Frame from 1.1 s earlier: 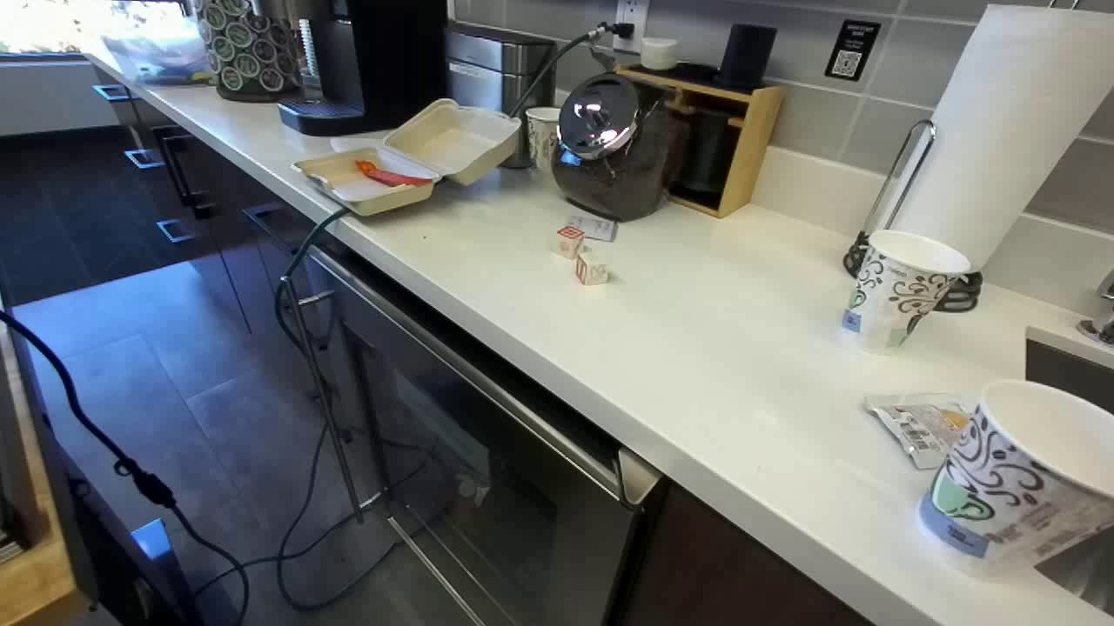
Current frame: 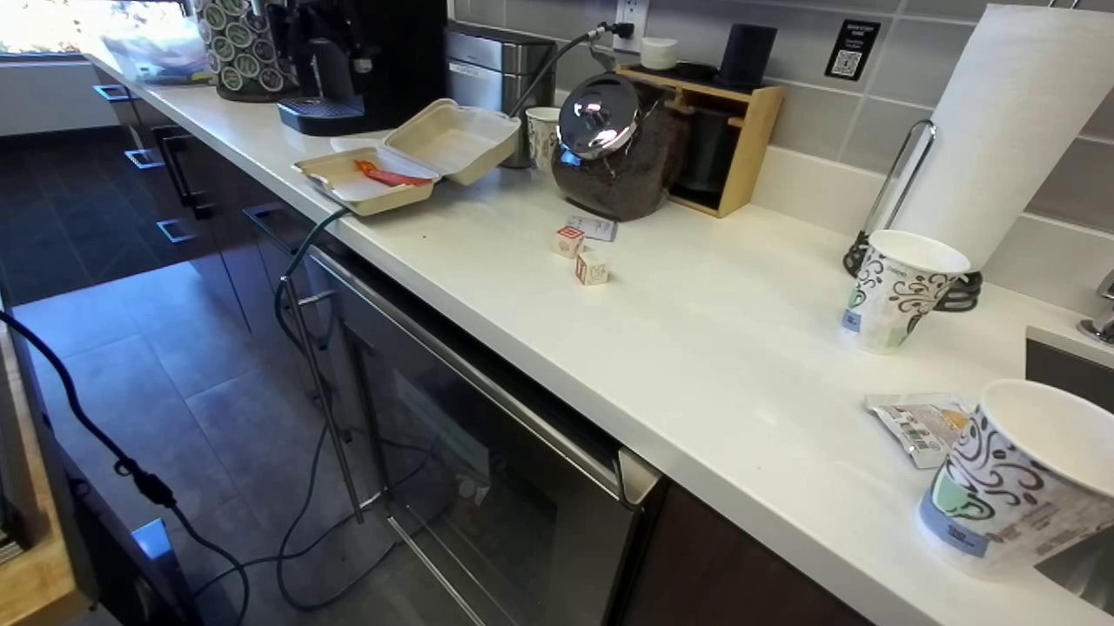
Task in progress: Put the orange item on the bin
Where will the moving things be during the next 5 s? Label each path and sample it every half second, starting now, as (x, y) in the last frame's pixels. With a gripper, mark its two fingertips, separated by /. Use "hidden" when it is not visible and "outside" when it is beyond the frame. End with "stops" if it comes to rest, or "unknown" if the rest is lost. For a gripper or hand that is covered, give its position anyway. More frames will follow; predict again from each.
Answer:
orange packet: (390, 174) (390, 174) (390, 174) (390, 174) (390, 174) (392, 174) (396, 174) (399, 143) (404, 89) (441, 23) (458, 6)
gripper: (364, 95)/(316, 98) (384, 95)/(327, 102) (392, 142)/(333, 150) (390, 156)/(331, 165) (408, 170)/(349, 184) (410, 171)/(372, 184) (400, 184)/(394, 187) (398, 167)/(398, 168) (416, 99)/(415, 100) (449, 39)/(449, 39) (473, 11)/(472, 11)

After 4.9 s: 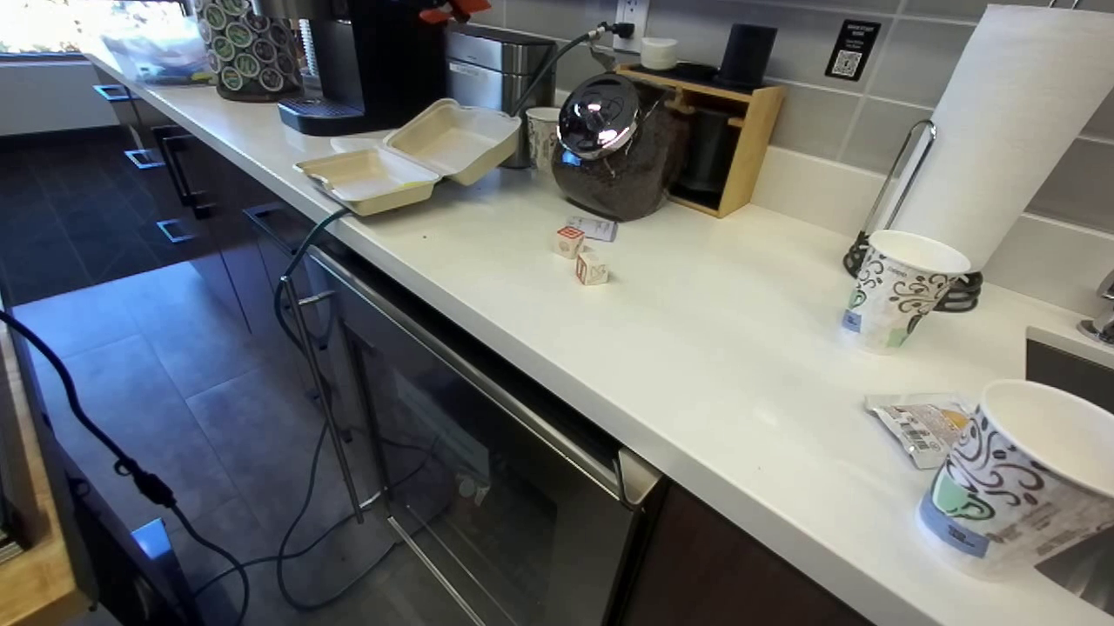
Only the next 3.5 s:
orange packet: (456, 7) (469, 2) hidden (486, 5) (492, 18) (493, 31) stops
gripper: (465, 20)/(465, 20) outside outside (495, 4)/(495, 5) (497, 11)/(496, 13) outside/(479, 20) outside/(438, 8) outside

